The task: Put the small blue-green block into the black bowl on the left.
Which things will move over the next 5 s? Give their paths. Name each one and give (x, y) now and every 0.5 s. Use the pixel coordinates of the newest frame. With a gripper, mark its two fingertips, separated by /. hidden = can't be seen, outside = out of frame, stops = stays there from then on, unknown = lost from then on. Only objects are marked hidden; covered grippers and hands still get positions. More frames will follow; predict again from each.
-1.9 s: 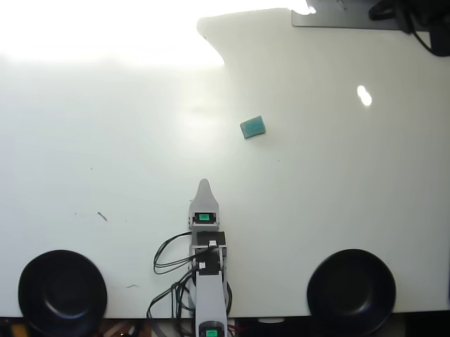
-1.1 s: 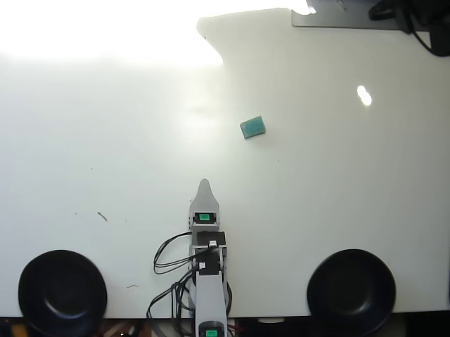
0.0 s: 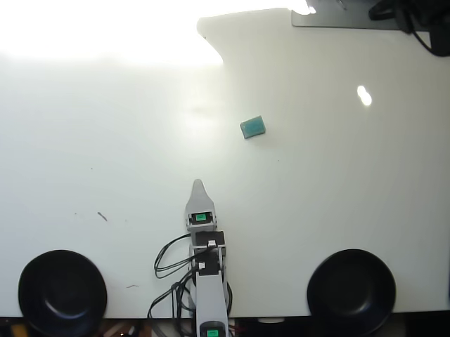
gripper: (199, 173)/(200, 196) (192, 152)/(195, 175) (207, 122)/(212, 150) (244, 109)/(242, 139) (260, 106)/(256, 137) (263, 107)/(260, 135) (264, 115)/(262, 131) (263, 101)/(261, 135) (262, 114)/(263, 142) (261, 130)/(261, 142) (212, 121)/(216, 132)

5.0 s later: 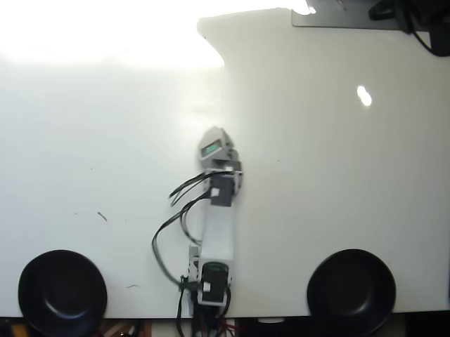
small blue-green block: hidden (159, 154) (107, 209) (84, 263) (71, 292) (66, 302) (59, 307) (73, 293) hidden hidden (75, 291)
gripper: (212, 121)/(216, 132) (138, 141)/(147, 148) (77, 206)/(89, 205) (59, 277)/(70, 270) (46, 301)/(57, 297) (44, 305)/(56, 304) (38, 325)/(45, 314) (27, 320)/(38, 302) (29, 304)/(51, 285) (38, 230)/(64, 229) (108, 154)/(125, 170)

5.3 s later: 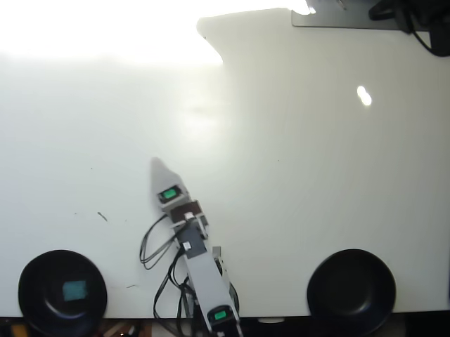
gripper: (150, 150)/(160, 170) (190, 161)/(193, 184) (204, 171)/(204, 194) (211, 174)/(208, 199) stops

